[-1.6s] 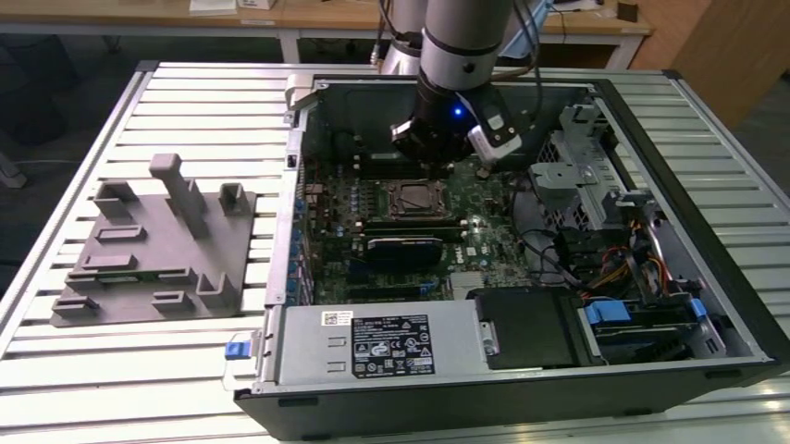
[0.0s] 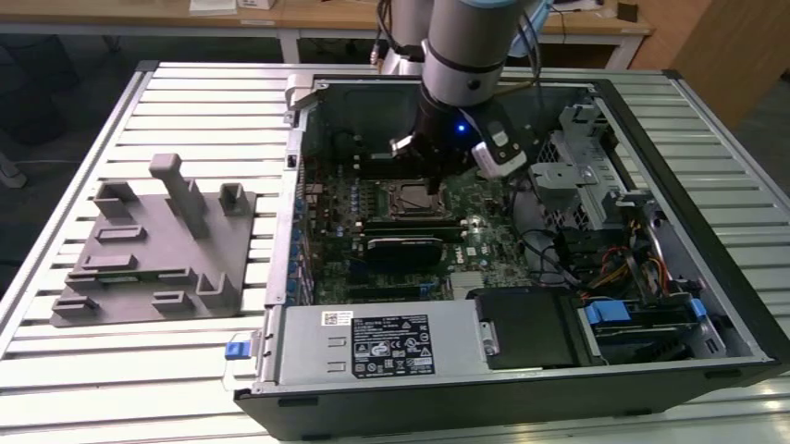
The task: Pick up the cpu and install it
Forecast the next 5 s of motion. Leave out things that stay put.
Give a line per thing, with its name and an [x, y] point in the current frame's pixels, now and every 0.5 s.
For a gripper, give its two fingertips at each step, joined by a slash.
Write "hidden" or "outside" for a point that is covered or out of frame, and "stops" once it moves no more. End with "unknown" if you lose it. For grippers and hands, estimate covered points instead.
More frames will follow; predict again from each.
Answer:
gripper: [430, 195]/[430, 195] [430, 197]/[430, 197] [429, 203]/[429, 203] [425, 207]/[424, 207] [416, 209]/[416, 209] [414, 212]/[413, 212] [411, 214]/[411, 214] [409, 216]/[409, 216] [407, 217]/[407, 217] [405, 220]/[404, 220] [401, 222]/[401, 222]

